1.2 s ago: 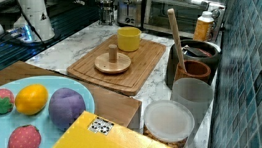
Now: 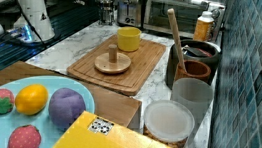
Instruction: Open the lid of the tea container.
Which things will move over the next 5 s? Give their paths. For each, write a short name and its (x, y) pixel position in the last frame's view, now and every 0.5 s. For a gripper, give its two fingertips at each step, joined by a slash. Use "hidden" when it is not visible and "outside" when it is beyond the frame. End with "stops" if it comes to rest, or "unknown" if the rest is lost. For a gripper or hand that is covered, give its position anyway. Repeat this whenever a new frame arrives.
round wooden lid with knob: (113, 61) (113, 61) (113, 61) (113, 61) (113, 61) (113, 61) (113, 61) (114, 62) (116, 63) (116, 62) (119, 56)
robot gripper: outside outside (100, 35)/(125, 36) (101, 40)/(126, 41) (101, 46)/(125, 47) (100, 51)/(124, 52) (99, 57)/(122, 58) (105, 59)/(121, 60) (110, 60)/(121, 61) (111, 59)/(121, 60) (114, 52)/(124, 53)

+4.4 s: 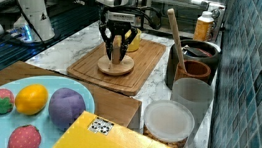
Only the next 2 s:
round wooden lid with knob: (116, 63) (119, 57) (122, 51) (130, 23) (136, 6)
robot gripper: (110, 60)/(120, 61) (113, 53)/(124, 55) (117, 47)/(127, 48) (126, 18)/(136, 19) (131, 1)/(142, 1)

